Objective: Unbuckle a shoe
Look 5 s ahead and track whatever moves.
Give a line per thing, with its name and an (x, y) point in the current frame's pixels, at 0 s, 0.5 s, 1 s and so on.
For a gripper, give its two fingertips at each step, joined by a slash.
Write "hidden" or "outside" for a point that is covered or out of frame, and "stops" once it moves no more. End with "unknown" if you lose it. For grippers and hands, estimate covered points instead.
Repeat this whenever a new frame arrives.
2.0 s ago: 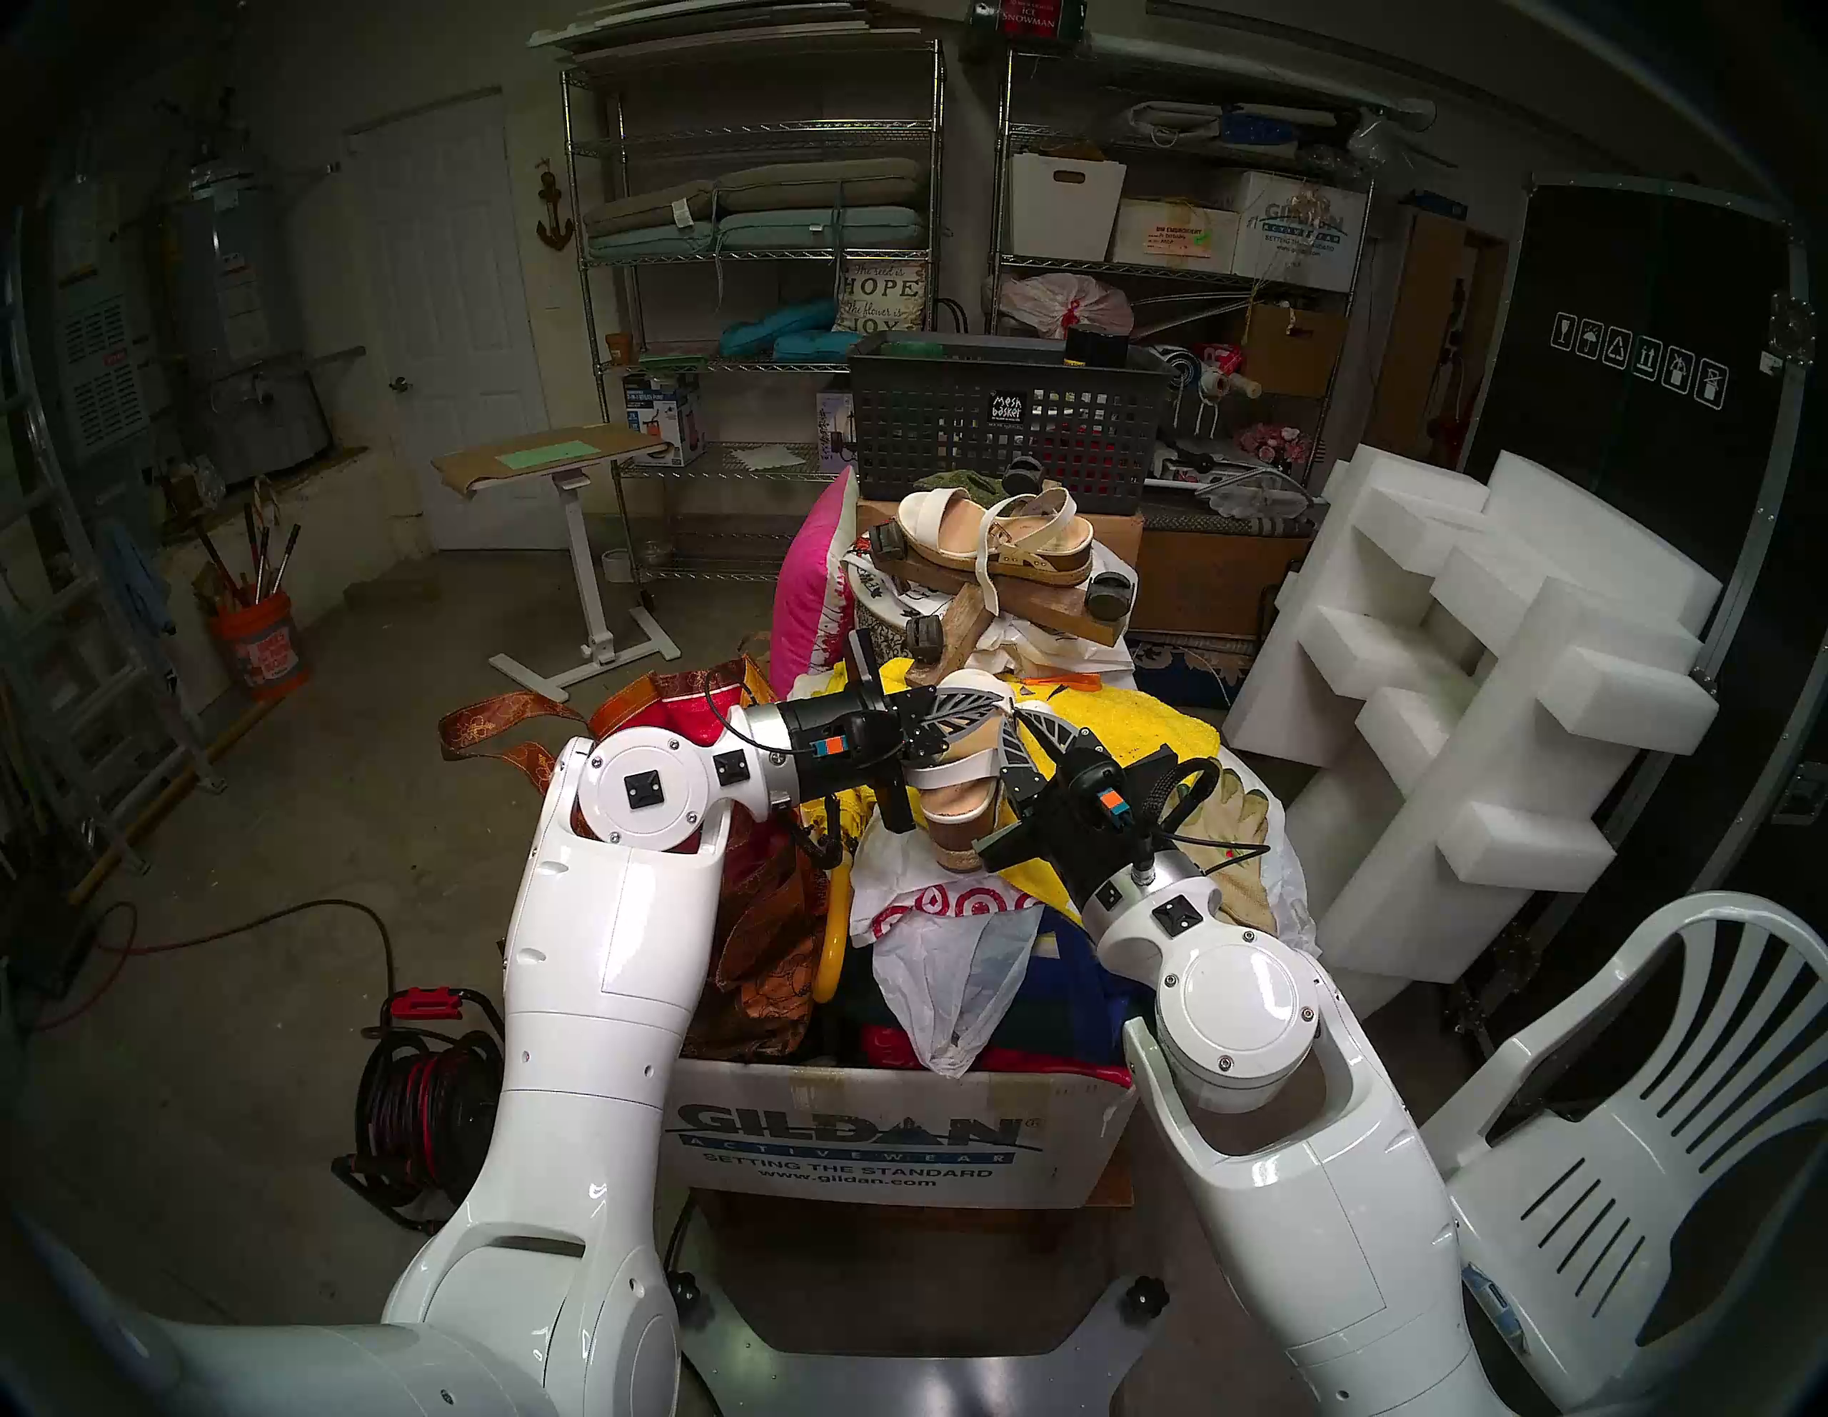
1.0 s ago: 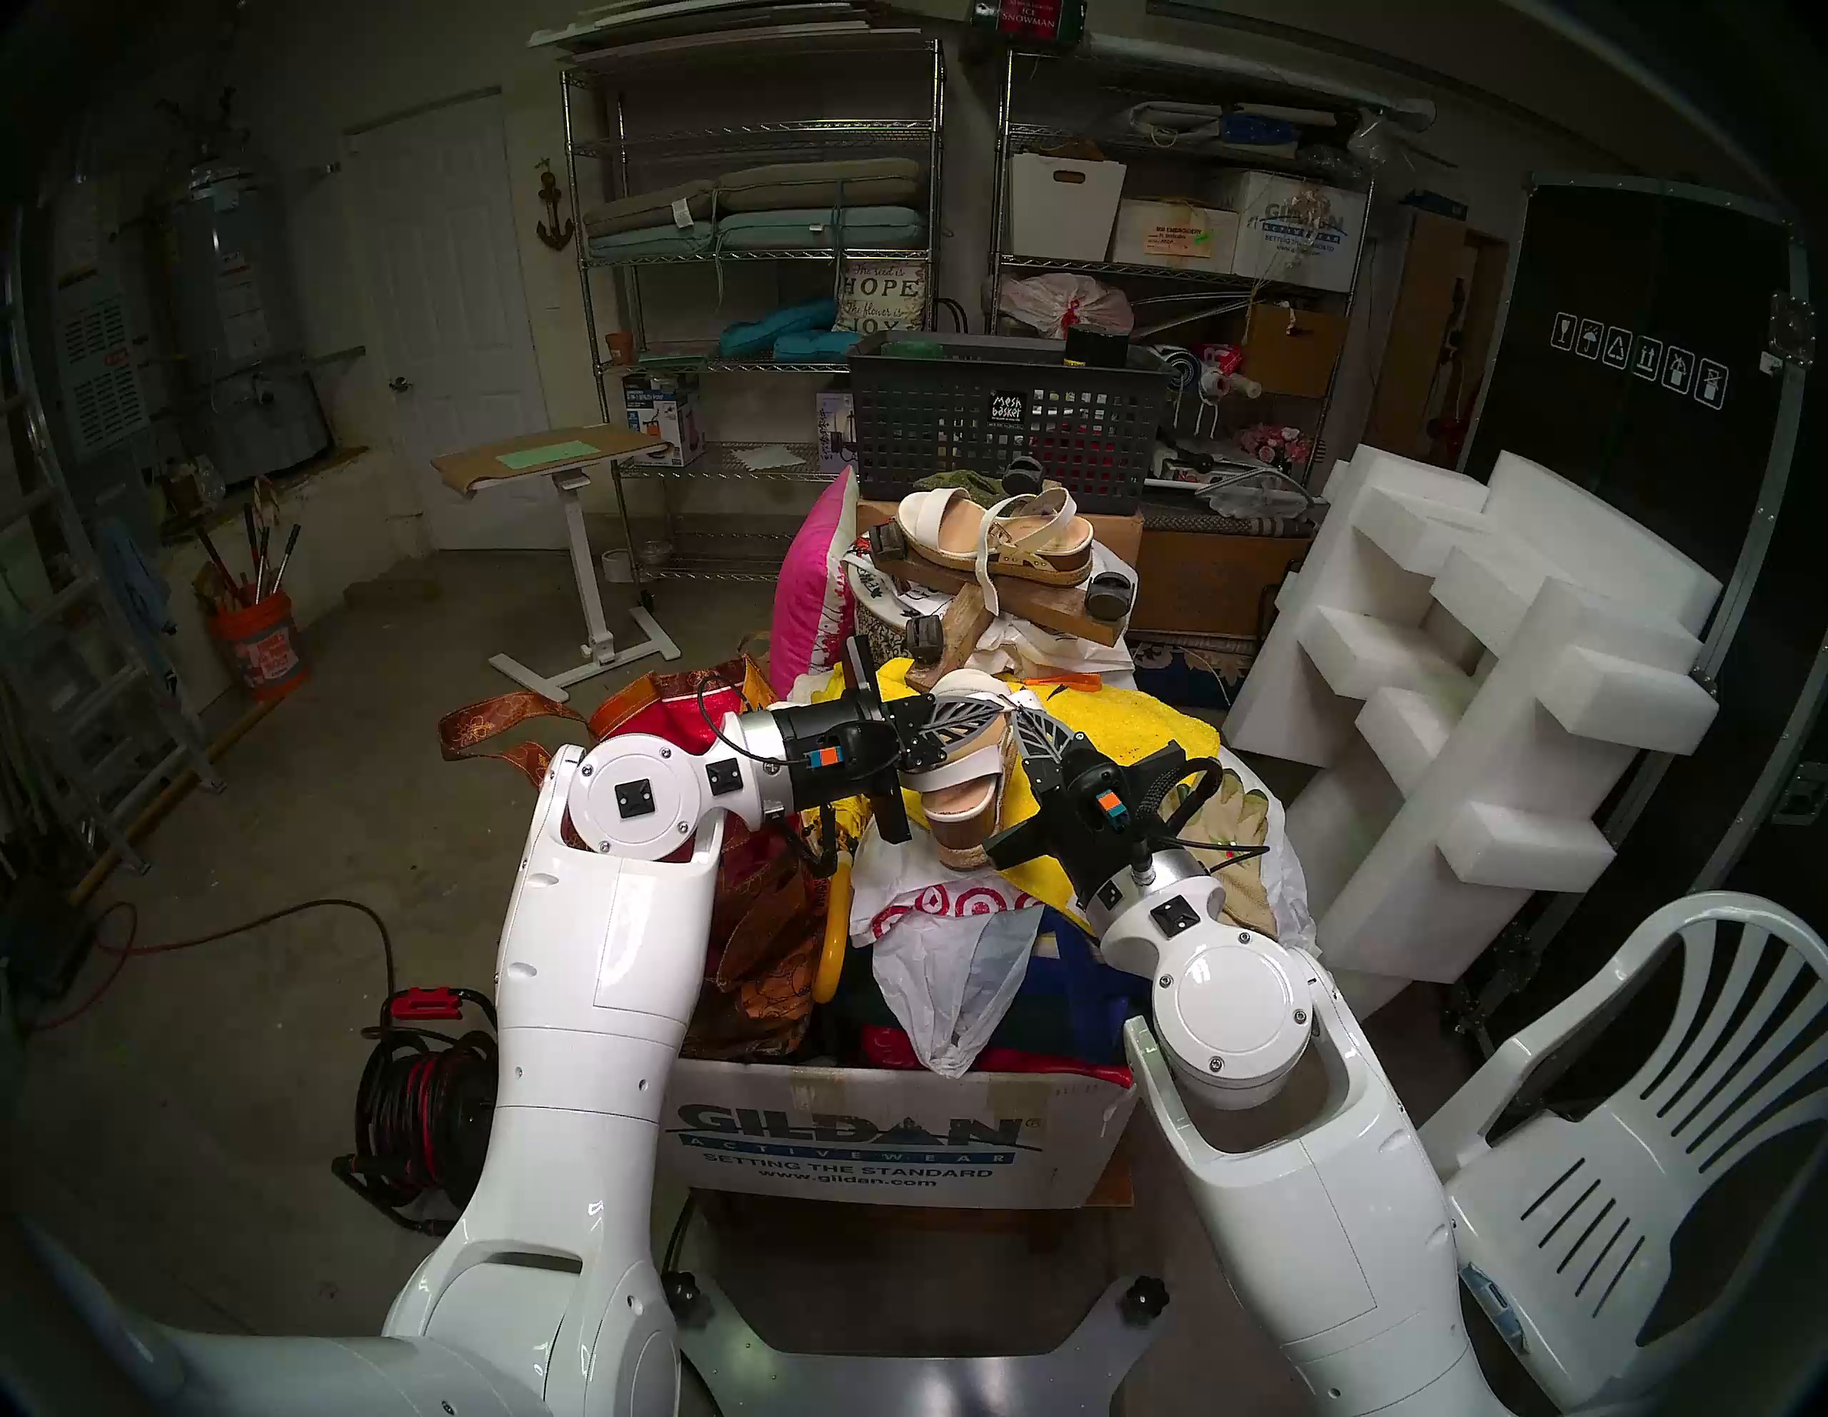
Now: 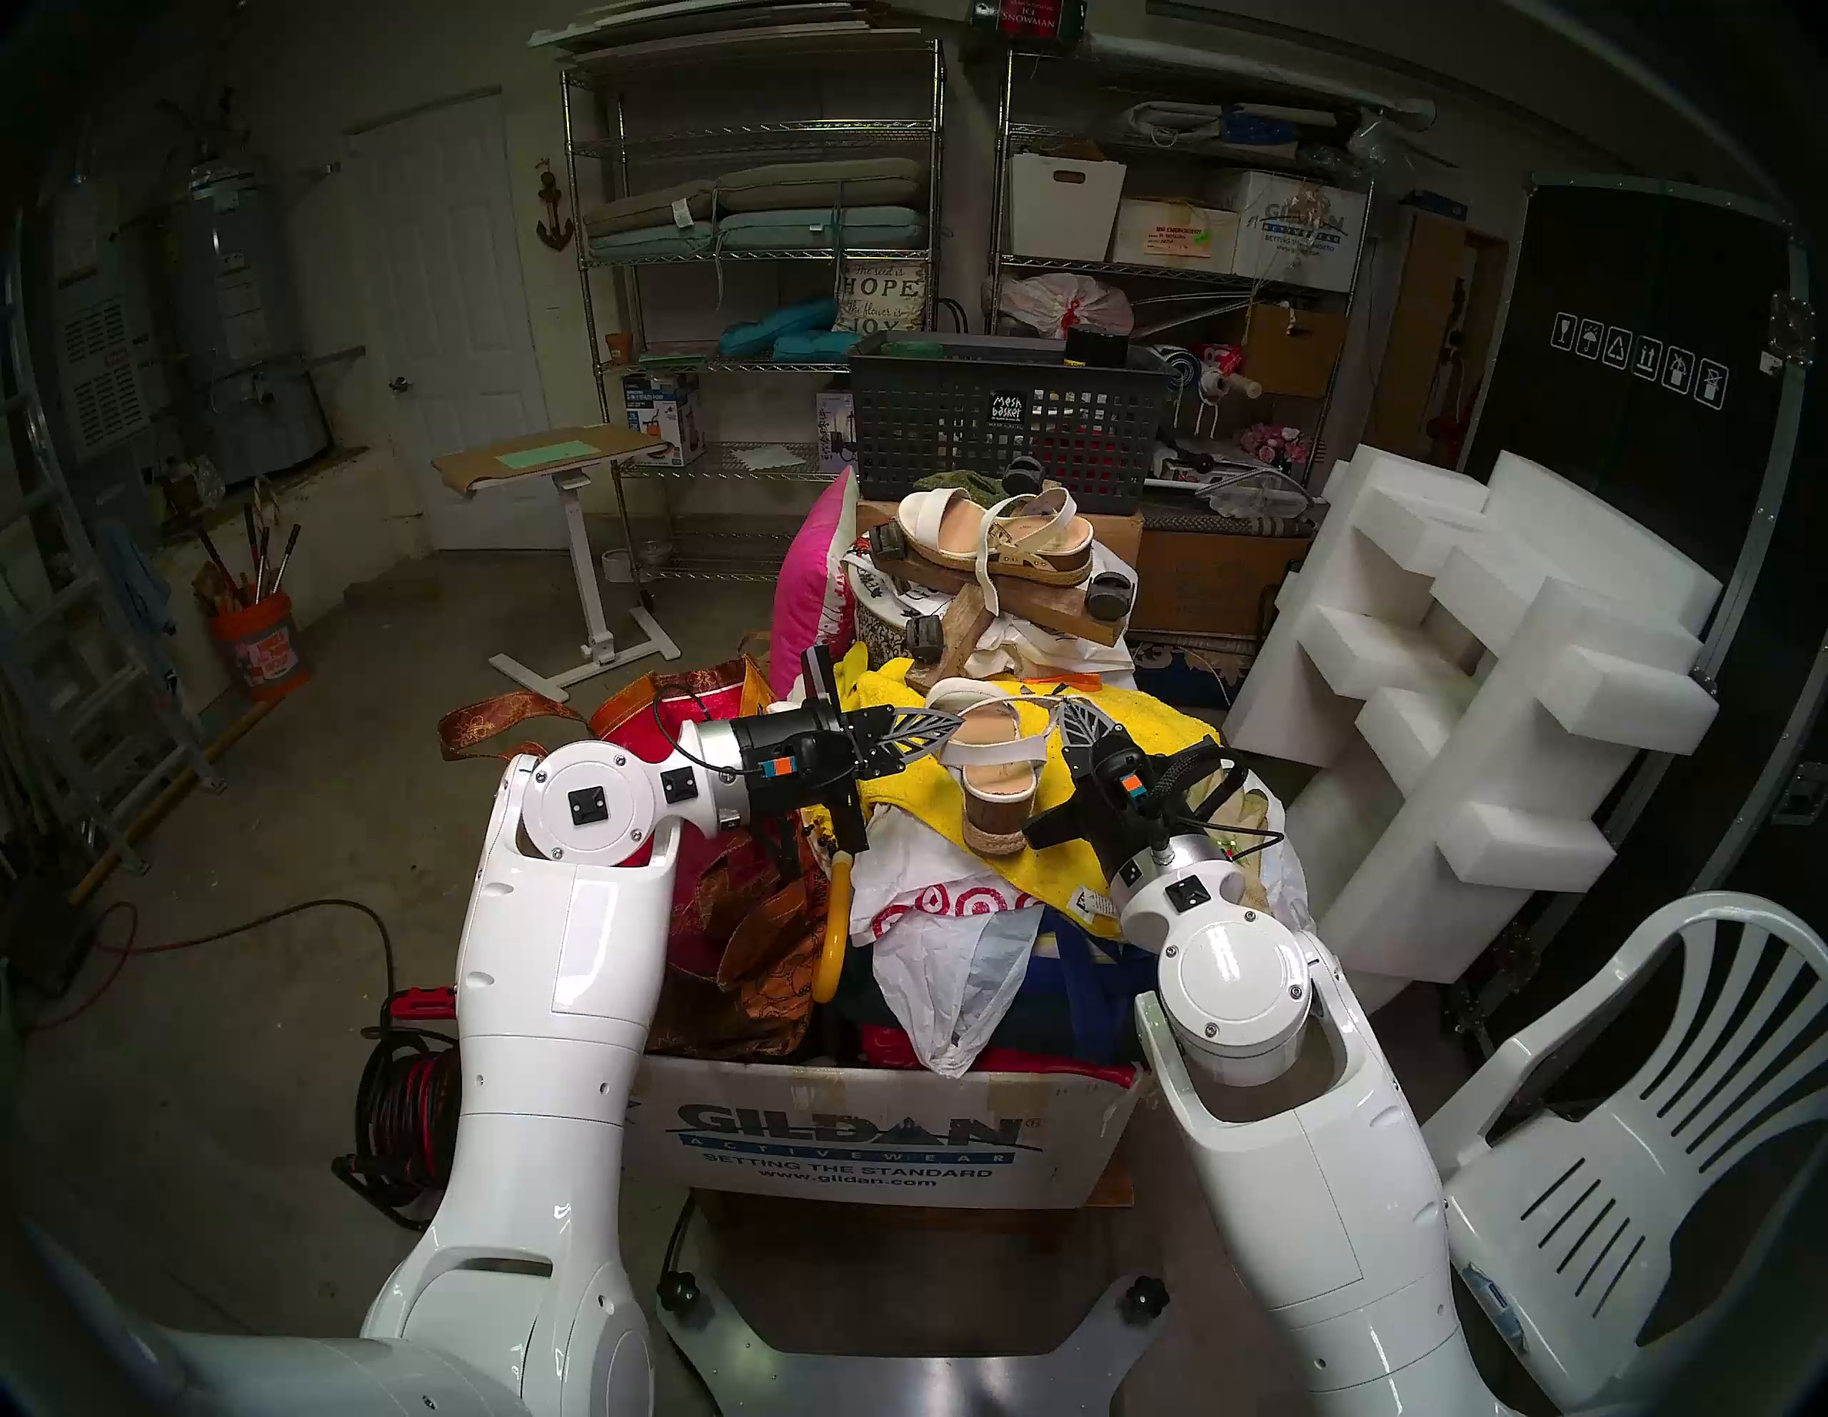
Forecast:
robot's left gripper: (960, 720)/(961, 723) (997, 701)/(998, 705) (1012, 686)/(1015, 707) (1015, 680)/(1018, 707) (1023, 675)/(1026, 712) (1012, 686)/(1014, 723) (1022, 694)/(1024, 728) (1022, 710)/(1022, 714) stops
robot's right gripper: (1069, 701)/(1066, 703) (1053, 705)/(1050, 707) (1050, 709)/(1047, 711) (1059, 710)/(1056, 712) (1049, 712)/(1045, 713) (1042, 714)/(1039, 716) (1038, 720)/(1035, 722) (1042, 725)/(1037, 727) (1048, 729)/(1031, 737) (1054, 728)/(1027, 740) (1048, 726)/(1044, 727)

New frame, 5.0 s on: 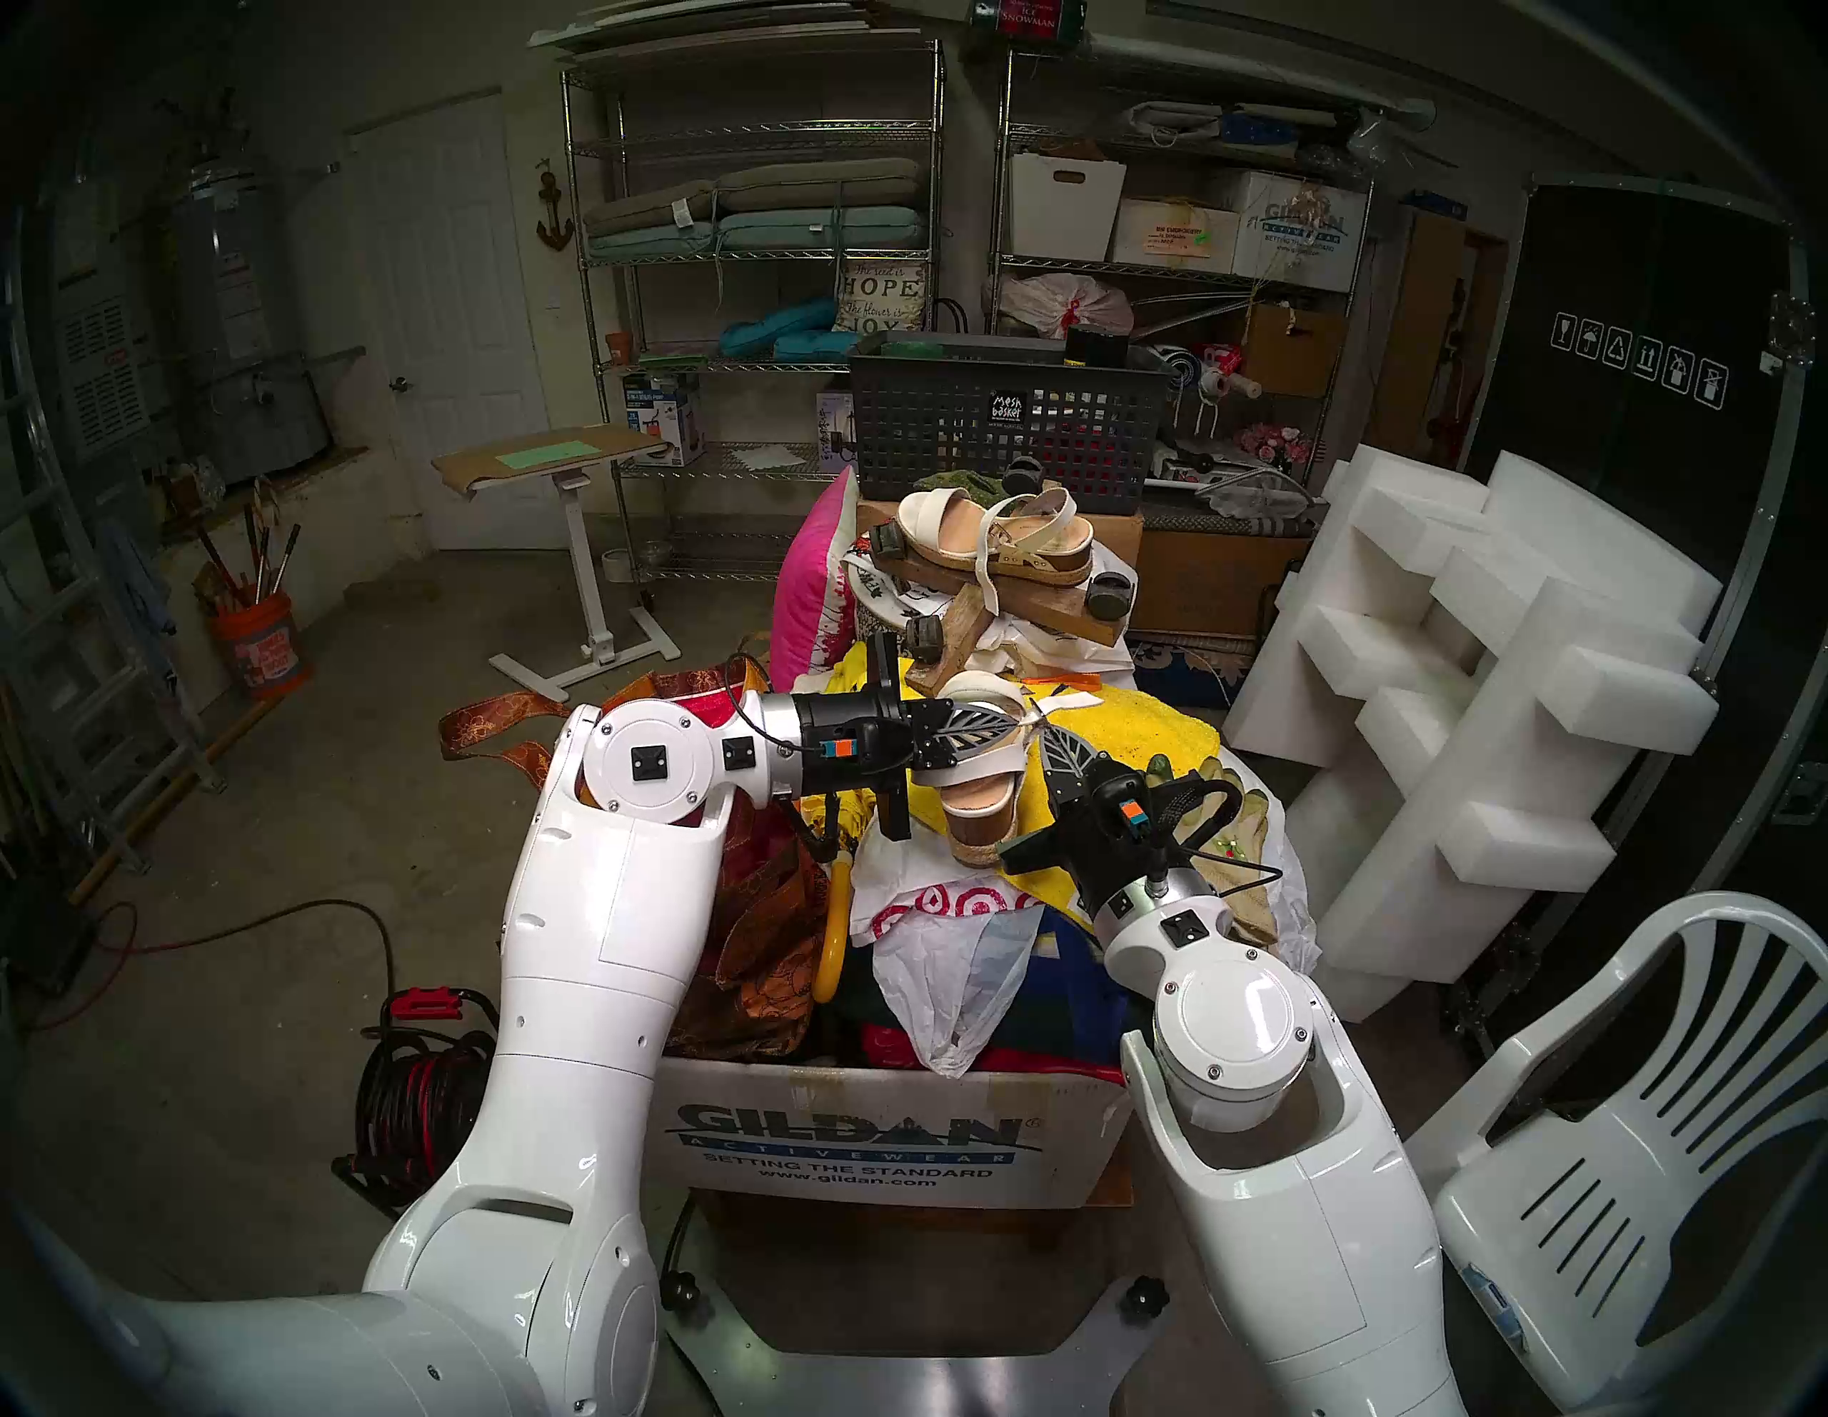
robot's left gripper: (1015, 722)/(1016, 725) (996, 734)/(996, 738) (979, 741)/(979, 744) (1014, 718)/(1015, 723) (1017, 684)/(1018, 744) (1031, 699)/(1030, 738) (1020, 698)/(1020, 701) (995, 705)/(995, 708) (1019, 663)/(1021, 720) (1028, 698)/(1027, 735) (1026, 681)/(1024, 731)

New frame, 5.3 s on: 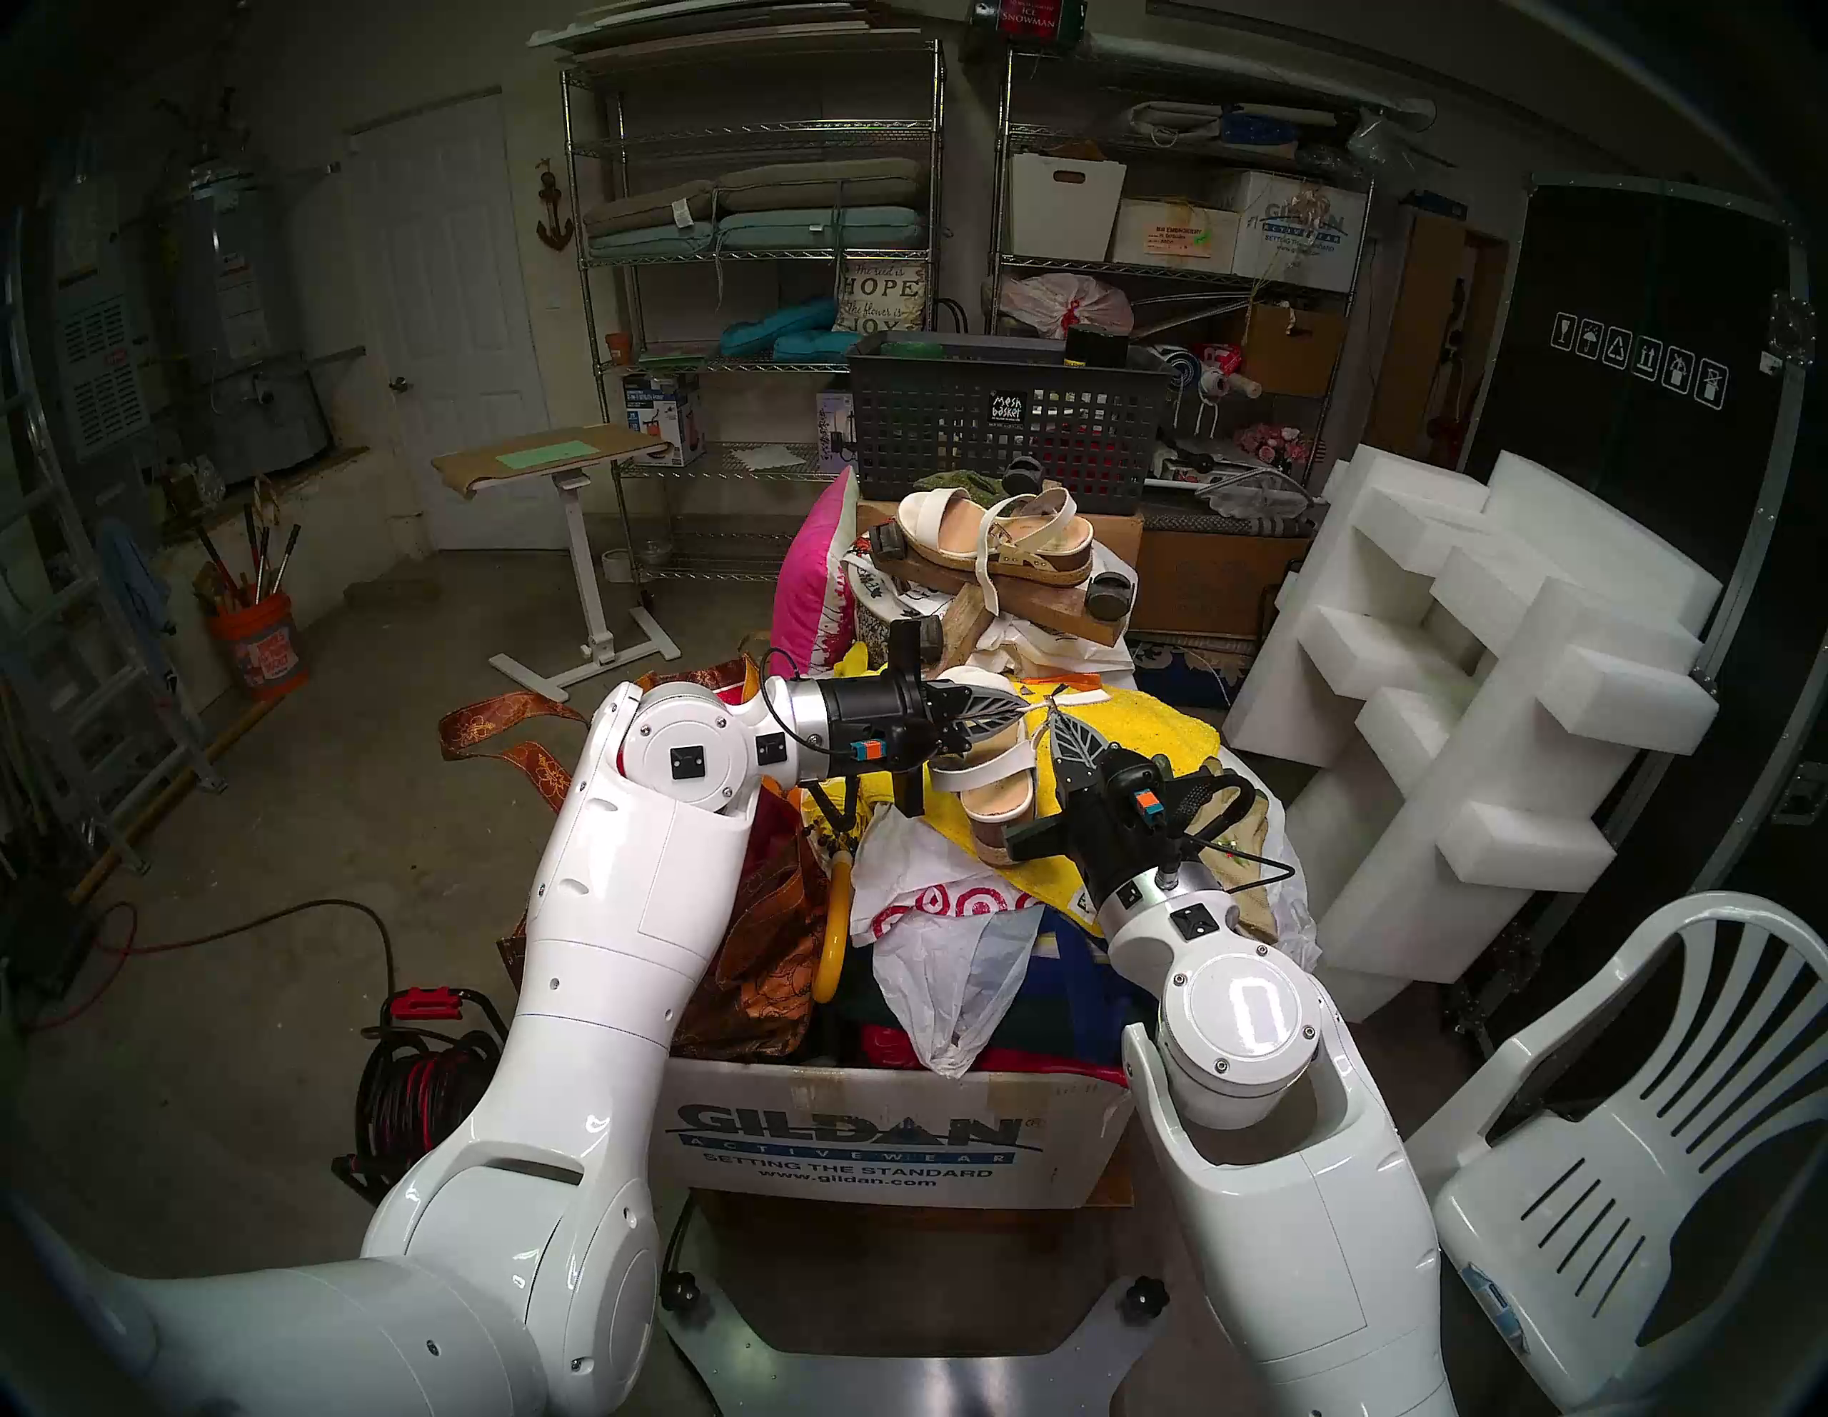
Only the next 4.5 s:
robot's left gripper: (1027, 701)/(1027, 710) (1011, 706)/(1011, 709) (985, 709)/(985, 712) (986, 675)/(986, 678) (988, 660)/(988, 663) (969, 598)/(992, 688) (944, 546)/(988, 638) (922, 514)/(988, 605) (894, 537)/(968, 624) (890, 545)/(965, 630)
robot's right gripper: (1058, 714)/(1055, 715) (1081, 713)/(1078, 714) (1091, 713)/(1088, 714) (1077, 715)/(1074, 716) (1073, 718)/(1069, 719) (1095, 702)/(1062, 711) (1141, 665)/(1049, 691) (1167, 648)/(1069, 676) stops

